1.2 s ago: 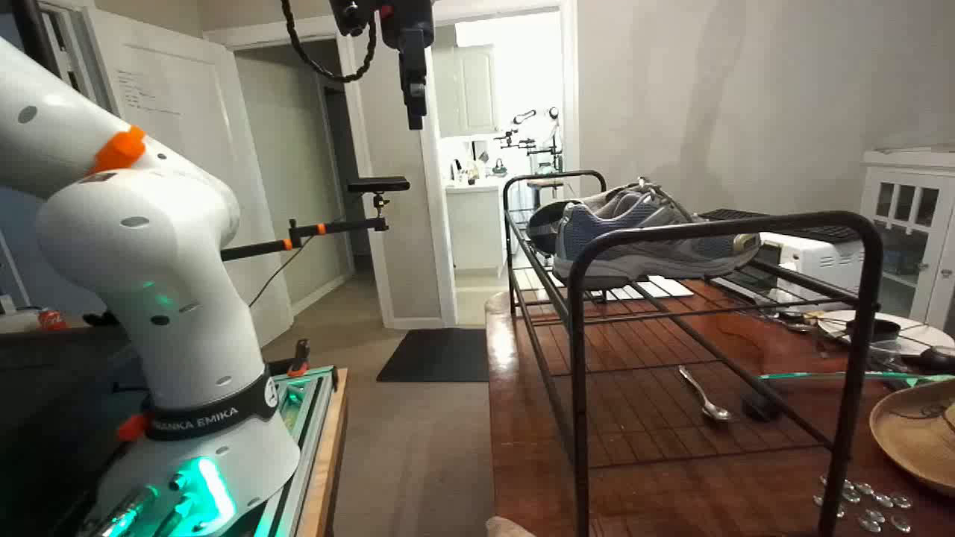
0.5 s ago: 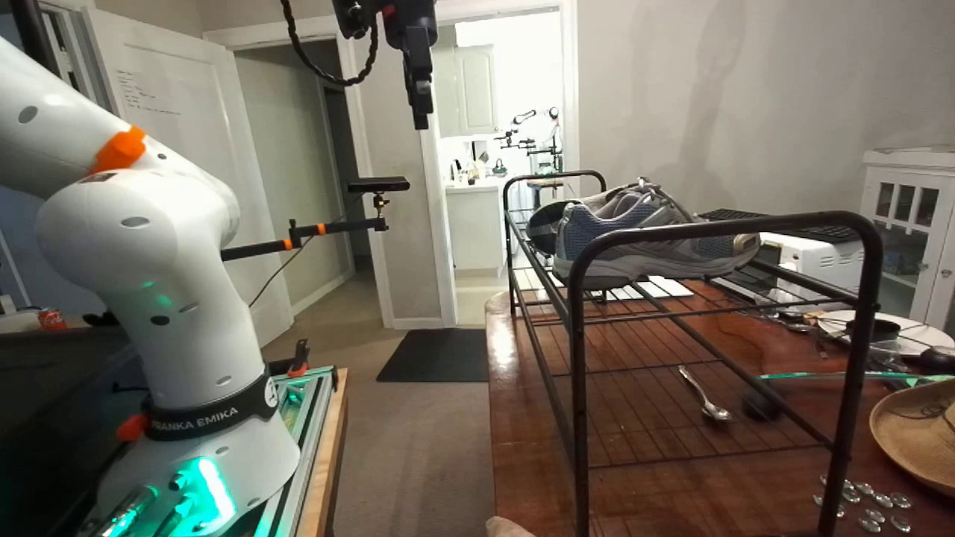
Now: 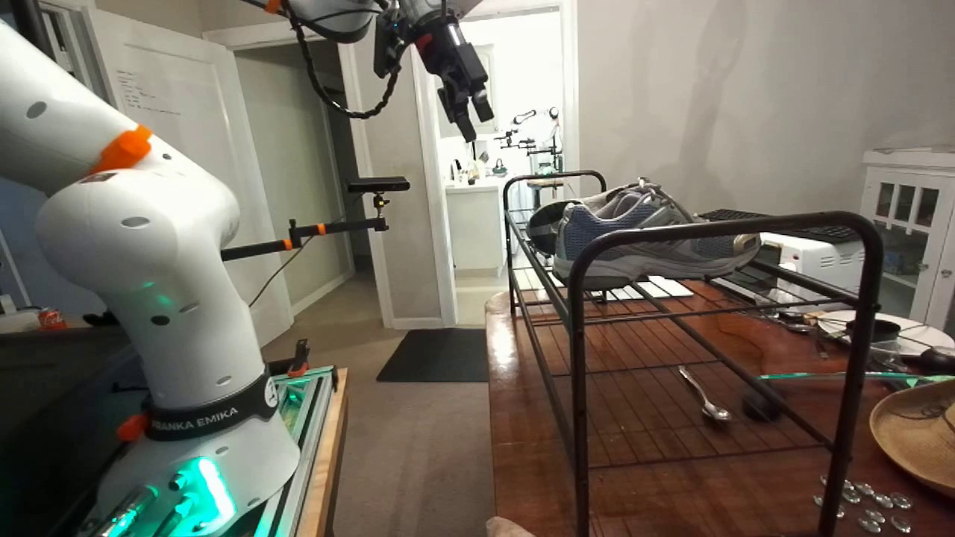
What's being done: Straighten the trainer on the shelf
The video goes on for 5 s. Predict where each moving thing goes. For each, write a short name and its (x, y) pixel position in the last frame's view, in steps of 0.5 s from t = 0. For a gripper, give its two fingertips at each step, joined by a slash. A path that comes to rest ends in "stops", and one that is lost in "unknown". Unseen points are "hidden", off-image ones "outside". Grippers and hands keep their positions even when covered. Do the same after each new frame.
gripper: (490, 121)/(475, 141) (528, 136)/(504, 159) (535, 156)/(514, 182) (535, 173)/(521, 196) (536, 181)/(524, 201) (542, 184)/(533, 202) (551, 190)/(545, 201) (555, 198)/(547, 211) (558, 204)/(554, 211) (565, 198)/(562, 202) (568, 183)/(568, 183)

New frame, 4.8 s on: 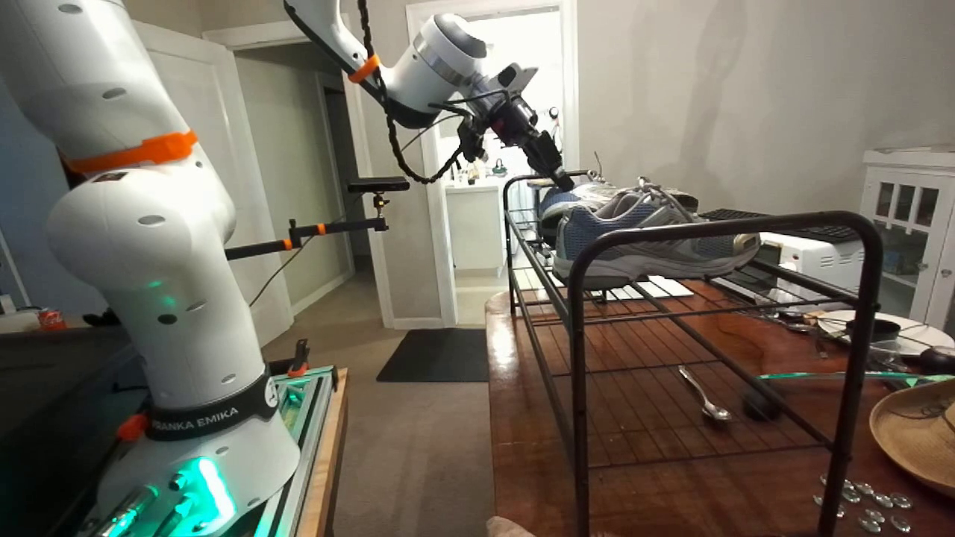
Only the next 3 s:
blue and grey trainer: (609, 213) (596, 211) (588, 213) (591, 220) stops
gripper: (571, 186)/(570, 188) (560, 182)/(560, 183) (551, 188)/(550, 189) (560, 194)/(559, 195) (563, 180)/(561, 186) (567, 155)/(563, 164) (573, 125)/(567, 137)

